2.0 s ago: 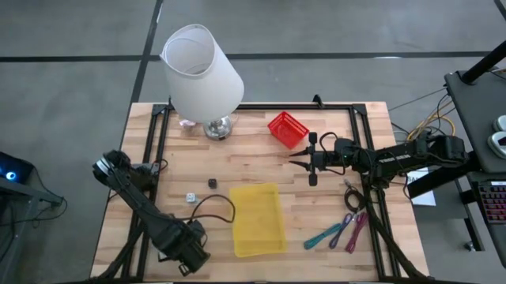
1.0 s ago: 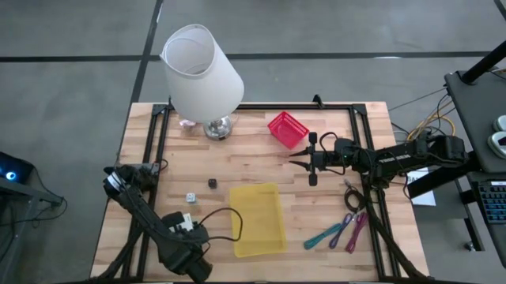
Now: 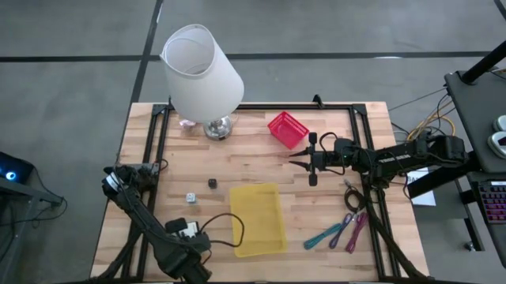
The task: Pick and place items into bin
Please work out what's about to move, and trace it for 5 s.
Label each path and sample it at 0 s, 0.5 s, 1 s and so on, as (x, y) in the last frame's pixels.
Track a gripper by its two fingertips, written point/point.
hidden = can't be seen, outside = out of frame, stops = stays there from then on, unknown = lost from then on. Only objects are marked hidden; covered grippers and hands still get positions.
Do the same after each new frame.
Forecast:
robot's left gripper: (184, 249)/(184, 249) (185, 246)/(185, 246) (185, 246)/(185, 246) (186, 243)/(186, 243) (182, 248)/(182, 248) (182, 247)/(183, 250) (179, 241)/(182, 250) (194, 226)/(196, 235) (214, 196)/(216, 204) (204, 182)/(206, 191) (201, 174)/(203, 184)

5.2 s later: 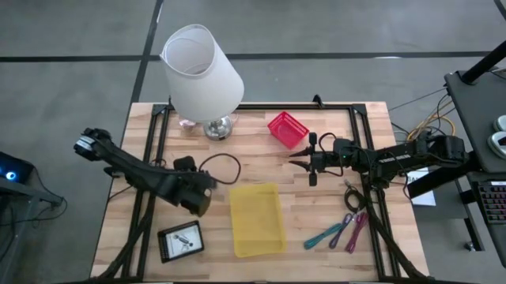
robot's left gripper: (201, 176)/(204, 189) (196, 189)/(197, 204) (195, 188)/(196, 204) (193, 190)/(194, 205) (191, 191)/(192, 206) (192, 193)/(192, 204) (192, 194)/(192, 201) (216, 183)/(217, 190) (232, 164)/(234, 172) (237, 162)/(239, 170) (237, 162)/(239, 170)
robot's right gripper: (288, 161)/(288, 157) (288, 161)/(288, 157) (288, 161)/(288, 157) (288, 161)/(288, 157) (288, 161)/(288, 157) (288, 161)/(288, 157) (288, 161)/(288, 157) (288, 161)/(288, 158) (290, 174)/(290, 171) (288, 179)/(288, 176) (279, 185)/(276, 178)

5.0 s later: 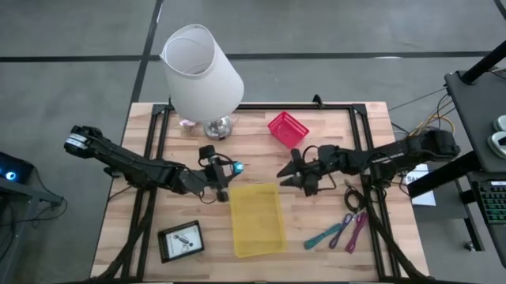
robot's right gripper: (279, 185)/(276, 178) (258, 178)/(259, 172) (246, 174)/(246, 170) (244, 173)/(246, 168) (240, 176)/(241, 170) (237, 171)/(236, 166) (237, 172)/(236, 168) (237, 176)/(236, 172) (237, 177)/(236, 172) (236, 176)/(236, 173) (237, 172)/(237, 168)

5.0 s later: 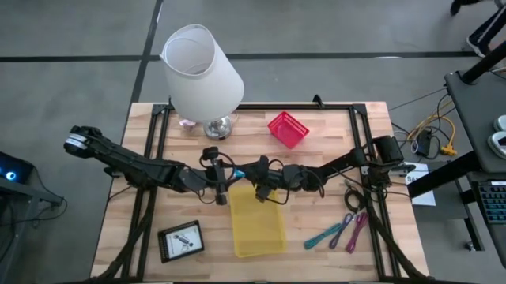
light blue cube: (239, 173) (241, 168) (247, 155) (253, 142) (260, 132) (276, 124) (282, 125) (284, 126) (286, 128) hidden hidden
robot's left gripper: (239, 166)/(240, 175) (235, 167)/(237, 179) (224, 166)/(226, 179) (216, 161)/(218, 173) (208, 151)/(214, 162) stops
robot's right gripper: (237, 172)/(237, 168) (241, 169)/(240, 165) (244, 158)/(244, 153) (251, 140)/(253, 135) (257, 131)/(260, 125) (274, 127)/(277, 121) (284, 126)/(288, 122) (285, 132)/(289, 128) (285, 133)/(289, 128) (285, 134)/(290, 127) (279, 138)/(283, 131)

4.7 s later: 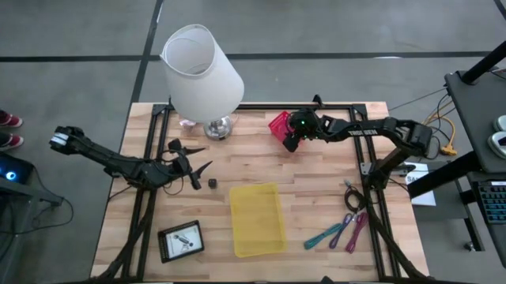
black cube: (212, 183) (212, 183) (212, 183) (212, 183) (212, 183) (212, 184) hidden hidden hidden (220, 181) (227, 176)
robot's left gripper: (205, 149)/(211, 160) (208, 151)/(213, 162) (213, 158)/(217, 170) (219, 171)/(220, 183) (216, 177)/(216, 189) (214, 175)/(215, 186) (214, 178)/(214, 189) (213, 179)/(214, 190) (213, 181)/(214, 188) (227, 179)/(227, 186) (229, 170)/(230, 178)
robot's right gripper: (284, 134)/(290, 127) (271, 141)/(273, 132) (265, 160)/(262, 149) (266, 161)/(262, 150) (266, 161)/(262, 151) (266, 161)/(262, 151) (266, 161)/(262, 151) (266, 161)/(262, 151) (266, 161)/(263, 151) (266, 166)/(262, 155) (257, 168)/(256, 158)

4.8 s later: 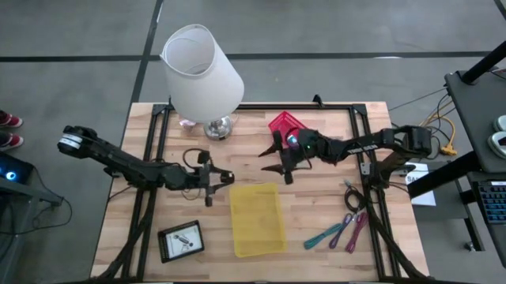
black cube: (229, 177) (223, 174) (222, 168) (227, 164) (232, 162) (236, 162) (237, 161) (237, 162) (237, 161) stops
robot's left gripper: (232, 174)/(233, 181) (225, 167)/(226, 175) (223, 164)/(224, 173) (226, 159)/(227, 168) (235, 154)/(236, 162) (240, 153)/(241, 162) (241, 153)/(242, 162) (241, 155)/(242, 164) (241, 154)/(242, 163) (241, 153)/(242, 162) (242, 150)/(244, 167)
robot's right gripper: (261, 168)/(257, 157) (256, 168)/(256, 159) (252, 169)/(252, 161) (247, 170)/(248, 161) (242, 168)/(241, 160) (240, 167)/(240, 158) (240, 167)/(241, 159) (240, 167)/(240, 160) (240, 166)/(241, 159) (240, 165)/(240, 160) (240, 162)/(240, 157)

